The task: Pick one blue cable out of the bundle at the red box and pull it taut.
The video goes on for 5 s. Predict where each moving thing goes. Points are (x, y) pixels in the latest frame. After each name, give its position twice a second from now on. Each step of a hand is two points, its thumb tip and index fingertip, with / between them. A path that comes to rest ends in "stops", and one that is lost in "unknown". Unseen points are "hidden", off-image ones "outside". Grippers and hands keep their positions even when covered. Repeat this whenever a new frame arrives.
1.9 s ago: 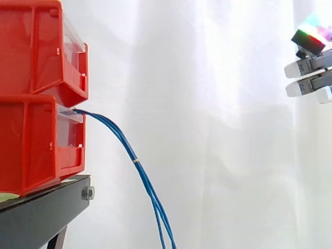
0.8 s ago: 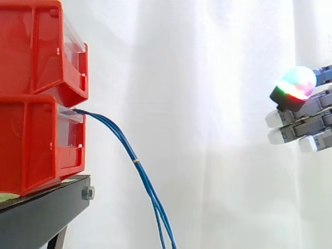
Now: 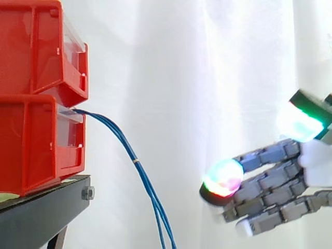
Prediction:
blue cable bundle: (137, 162) (137, 162) (137, 162) (137, 162) (139, 162) (142, 160) (146, 159) (149, 157) (152, 155) (155, 153) (169, 148)
five-fingered robot hand: (290, 123)/(220, 181) (263, 124)/(194, 180) (236, 125)/(168, 180) (212, 132)/(145, 187) (193, 142)/(135, 187) (174, 149)/(131, 182) (159, 155)/(129, 177) (163, 157)/(134, 176) (166, 158)/(138, 175) (168, 158)/(139, 171) (171, 132)/(151, 162)

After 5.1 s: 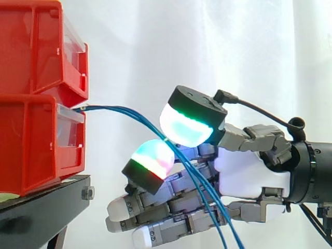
five-fingered robot hand: (172, 125)/(154, 160) (171, 130)/(155, 159) (174, 133)/(155, 157) (175, 130)/(154, 155) (174, 127)/(152, 154) (174, 132)/(152, 154) (180, 137)/(151, 154) (176, 133)/(151, 153) (171, 129)/(151, 153) (168, 126)/(150, 153) (171, 129)/(150, 154)

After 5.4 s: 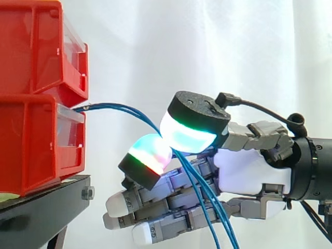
five-fingered robot hand: (172, 132)/(150, 155) (171, 132)/(150, 155) (170, 129)/(149, 151) (169, 126)/(148, 152) (168, 122)/(148, 152) (171, 137)/(146, 153) (174, 133)/(145, 153) (173, 120)/(145, 154) (170, 131)/(148, 154) (180, 149)/(147, 151) (175, 136)/(149, 151)

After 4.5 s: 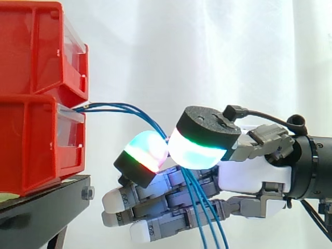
five-fingered robot hand: (180, 149)/(147, 151) (175, 136)/(149, 151) (170, 125)/(151, 151) (169, 123)/(149, 151) (168, 122)/(147, 151) (168, 123)/(147, 149) (168, 123)/(147, 148) (168, 124)/(148, 147) (169, 125)/(149, 149) (168, 121)/(149, 147) (169, 124)/(149, 148)

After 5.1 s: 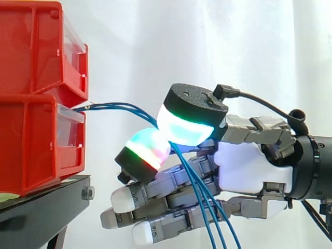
blue cable bundle: (172, 144) (174, 143) (173, 144) (173, 144) (177, 142) (179, 142) (182, 141) (185, 140) (185, 139) (181, 139) (182, 138)
five-fingered robot hand: (169, 125)/(149, 148) (170, 123)/(150, 147) (171, 126)/(150, 149) (175, 134)/(150, 148) (182, 147)/(150, 144) (176, 131)/(153, 145) (179, 128)/(154, 144) (176, 117)/(154, 141) (170, 107)/(155, 139) (175, 116)/(153, 140) (172, 110)/(153, 140)

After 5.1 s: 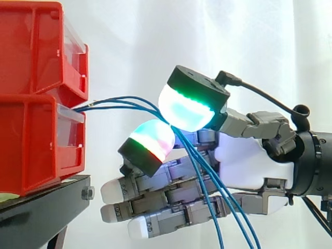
blue cable bundle: (183, 138) (178, 141) (180, 139) (181, 139) (179, 137) (176, 135) (177, 136) (179, 137) (175, 137) (172, 136) (172, 136)
five-fingered robot hand: (171, 108)/(153, 140) (176, 123)/(151, 141) (173, 114)/(151, 140) (170, 110)/(150, 139) (172, 109)/(149, 133) (177, 119)/(145, 129) (174, 116)/(144, 130) (169, 106)/(145, 132) (170, 111)/(144, 131) (172, 115)/(142, 129) (177, 112)/(139, 128)

